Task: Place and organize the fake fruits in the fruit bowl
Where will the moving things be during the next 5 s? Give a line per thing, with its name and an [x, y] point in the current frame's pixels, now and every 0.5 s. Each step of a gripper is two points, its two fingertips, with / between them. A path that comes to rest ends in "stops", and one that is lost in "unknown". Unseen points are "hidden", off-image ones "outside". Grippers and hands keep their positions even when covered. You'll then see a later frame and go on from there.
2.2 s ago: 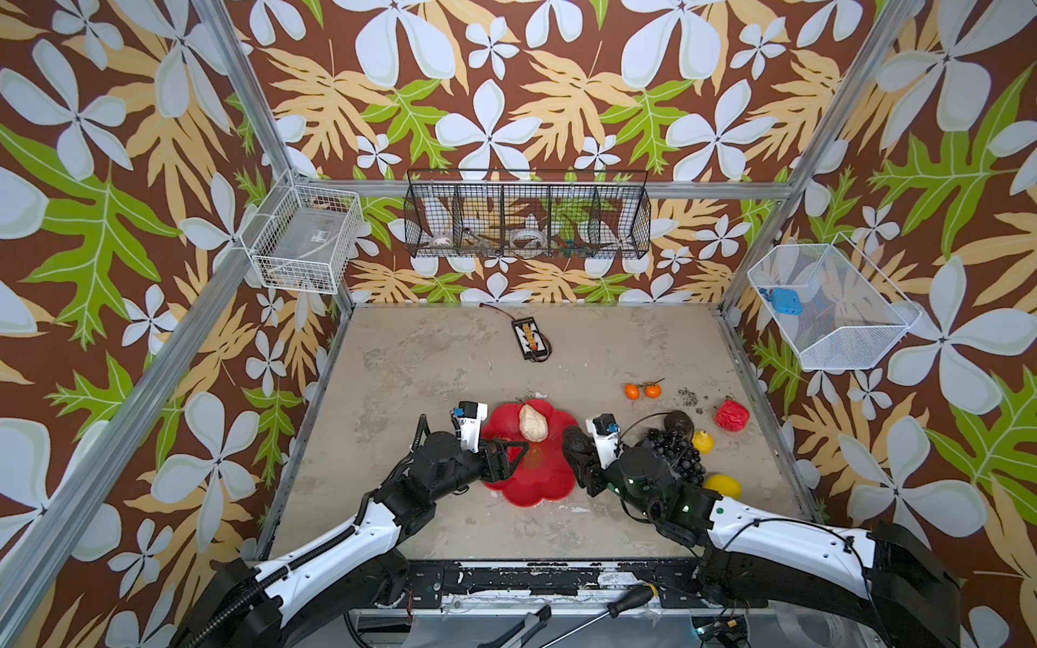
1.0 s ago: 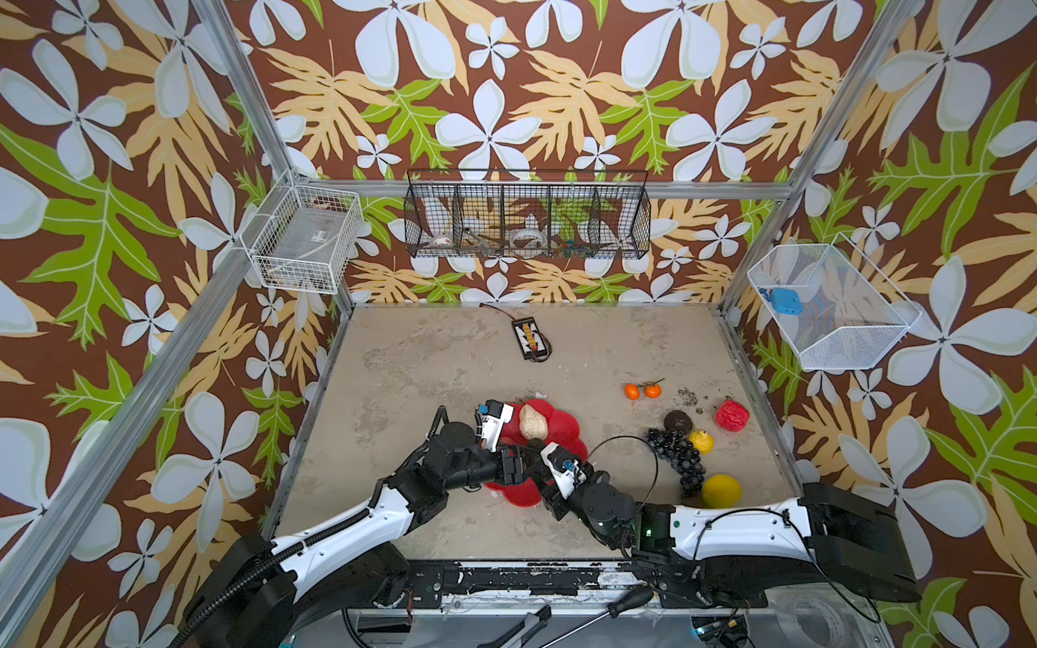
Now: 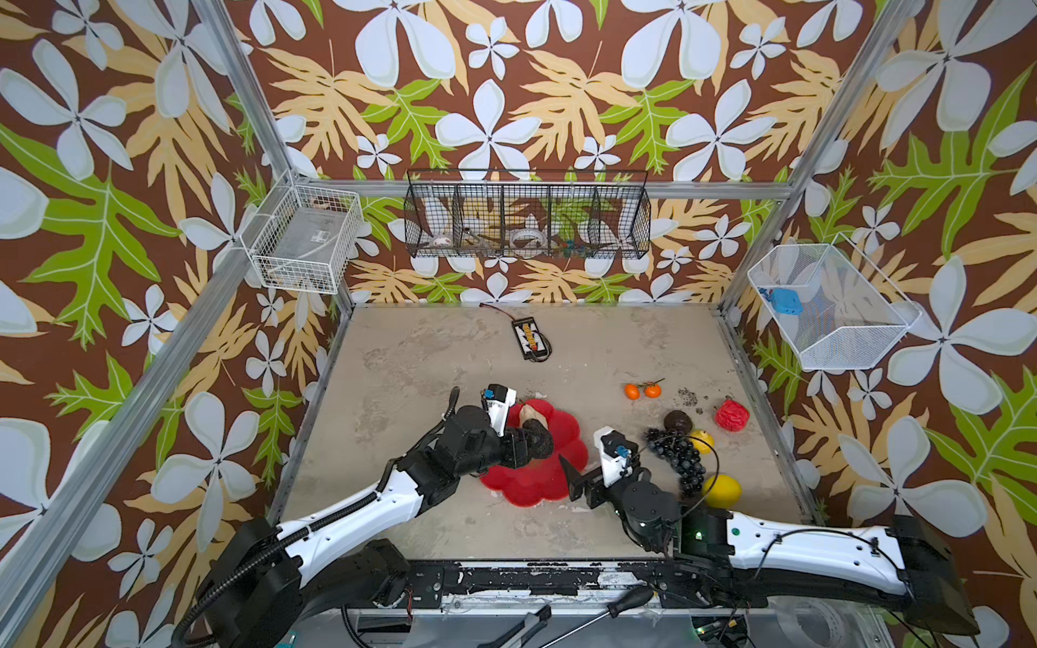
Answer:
dark avocado: [536, 437] [552, 435] stops
robot's left gripper: [530, 434]/[545, 436] [552, 429]/[571, 435] [553, 425]/[571, 431] [549, 420]/[571, 427] [547, 416]/[571, 424] [523, 415]/[551, 423] [454, 436]/[483, 439] [446, 446]/[476, 449] stops
robot's right gripper: [561, 456]/[603, 435] [605, 458]/[645, 447] [608, 461]/[648, 451] [610, 461]/[649, 451] [608, 462]/[648, 452] [622, 449]/[662, 444] [636, 419]/[680, 425] [664, 455]/[703, 479] [671, 455]/[707, 483] [695, 422]/[725, 440] [694, 421]/[716, 431]

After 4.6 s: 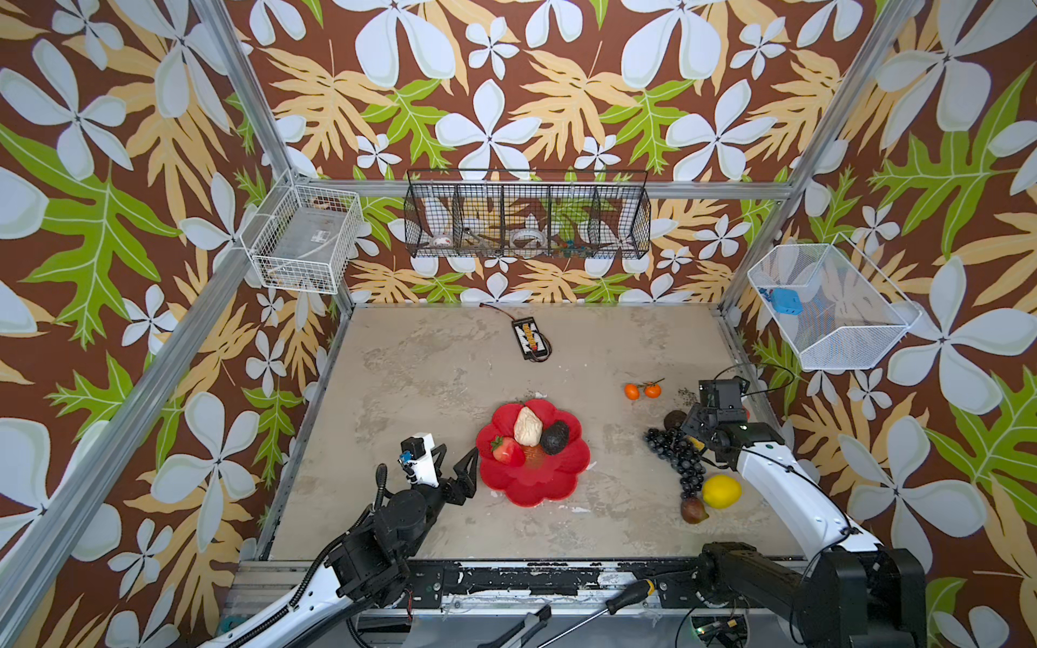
robot's right gripper: [696, 418]/[721, 432] [694, 423]/[715, 433] [700, 429]/[712, 434] [700, 433]/[713, 438] [705, 433]/[714, 437] [705, 414]/[715, 418] [636, 400]/[646, 400] [531, 444]/[541, 441] [525, 457]/[534, 454] [518, 454]/[526, 451] [509, 447]/[519, 444]

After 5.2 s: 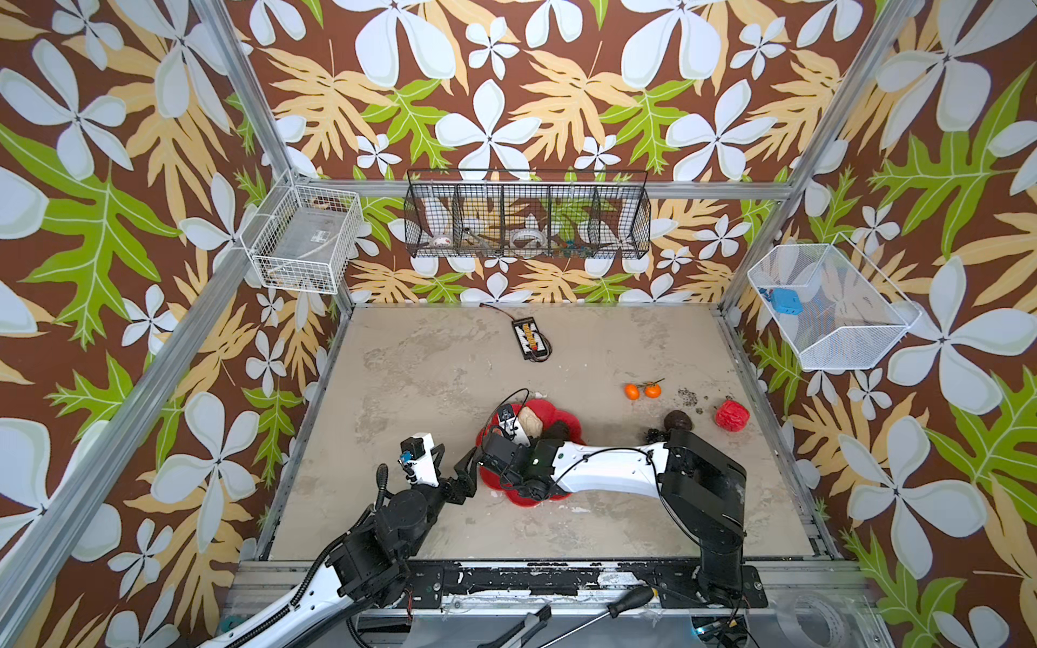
robot's right gripper: [509, 449]/[523, 444] [504, 448]/[531, 438] [503, 444]/[537, 432] [534, 452]/[564, 443] [524, 469]/[548, 460] [522, 461]/[537, 455] [518, 459]/[544, 448] [543, 441]/[575, 430] [643, 408]/[677, 416] [669, 409]/[699, 423] [664, 415]/[695, 428]

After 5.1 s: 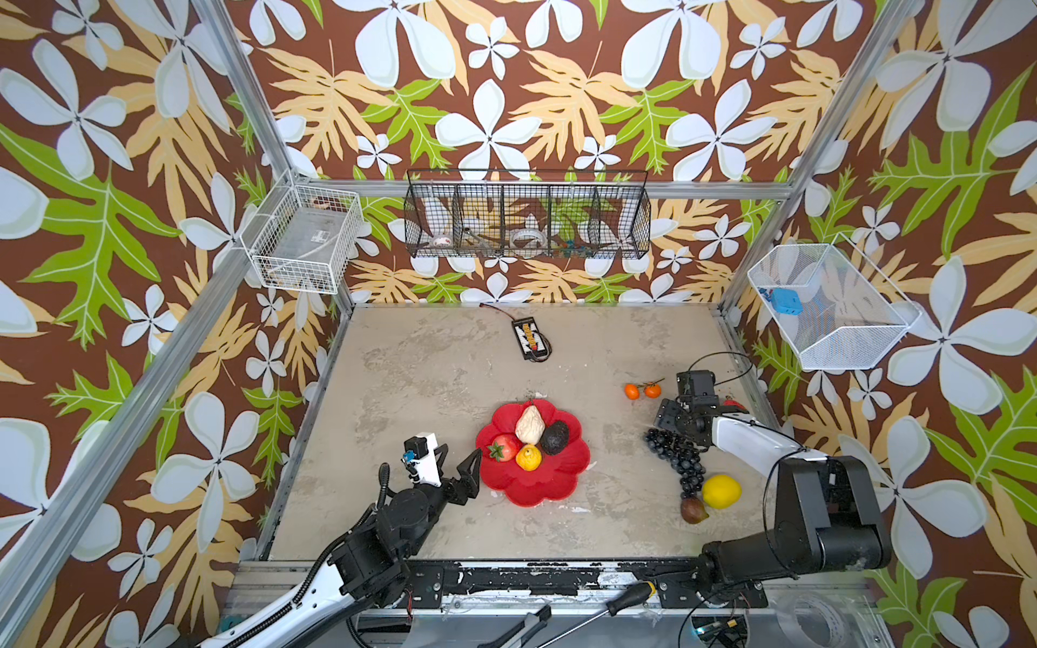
dark mangosteen with green cap: [677, 423] [677, 423] [667, 412] [625, 409] [583, 451] [561, 471] [548, 474] [542, 473] [540, 473] [540, 471] [531, 469]
robot's left gripper: [448, 446]/[480, 451] [448, 447]/[480, 451] [448, 446]/[480, 451] [449, 447]/[481, 452] [476, 436]/[507, 441] [520, 433]/[548, 443] [529, 443]/[549, 449] [534, 448]/[545, 452] stops
robot's right gripper: [663, 417]/[695, 430] [664, 417]/[692, 428] [662, 409]/[688, 418] [612, 403]/[639, 401] [564, 453]/[586, 436] [546, 481]/[565, 455] [536, 488]/[554, 462] [530, 489]/[548, 463] [529, 489]/[547, 464] [530, 486]/[549, 460] [529, 487]/[562, 448]

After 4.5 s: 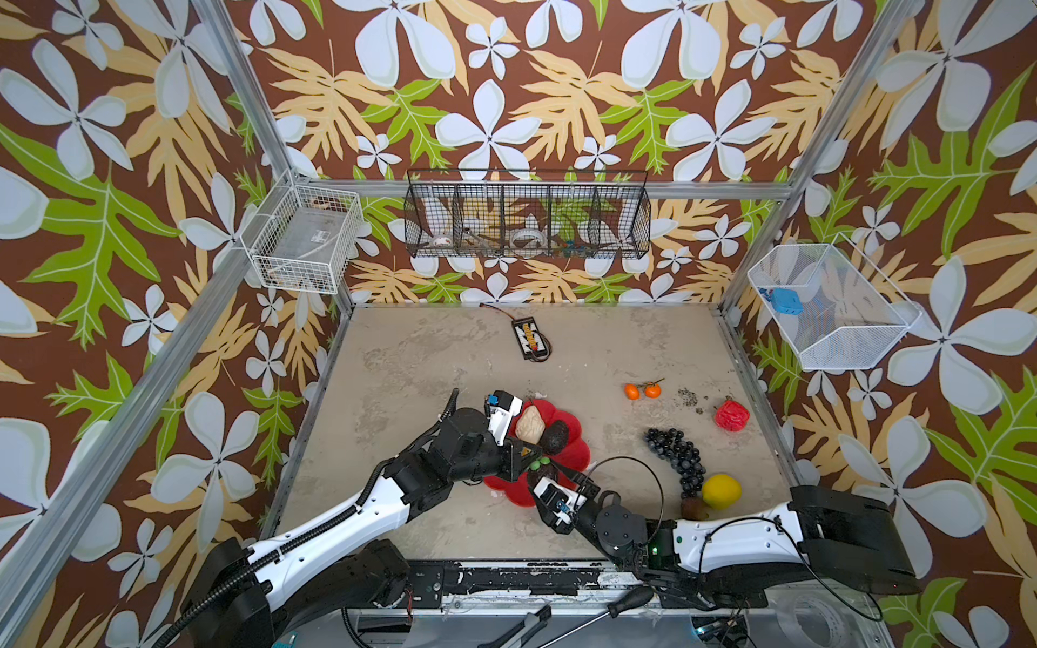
dark mangosteen with green cap: [540, 471] [531, 469] [518, 465] hidden hidden hidden hidden [512, 470] stops
robot's left gripper: [539, 451]/[542, 451] [536, 449]/[539, 449] [512, 445]/[515, 446] [504, 446]/[507, 447] [504, 453]/[508, 454] [505, 451]/[513, 454] [500, 446]/[514, 451] [460, 437]/[487, 440] [445, 447]/[475, 451] stops
robot's right gripper: [530, 486]/[549, 460] [529, 487]/[562, 448] [579, 461]/[618, 435] [587, 465]/[626, 443] [588, 465]/[627, 443] [588, 465]/[627, 443] [588, 464]/[628, 443] [601, 432]/[646, 426] [670, 410]/[714, 425] [702, 407]/[744, 430] [712, 404]/[751, 426]

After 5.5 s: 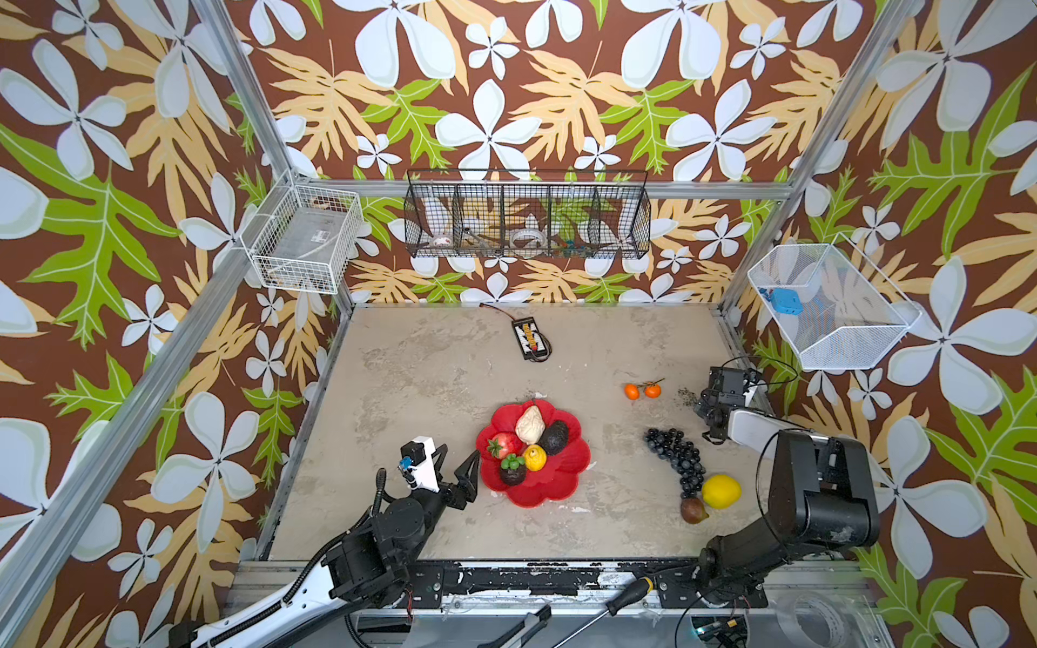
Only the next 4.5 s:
robot's left gripper: [447, 447]/[478, 452] [449, 447]/[480, 453] [449, 448]/[480, 454] [456, 449]/[487, 457] [501, 440]/[529, 452] [530, 443]/[548, 451] [537, 449]/[549, 455] stops
robot's right gripper: [715, 405]/[749, 425] [718, 406]/[744, 421] [706, 400]/[730, 413] [663, 387]/[688, 396] [594, 418]/[617, 418] [564, 445]/[585, 441] [555, 450]/[577, 445] [549, 450]/[571, 445] stops

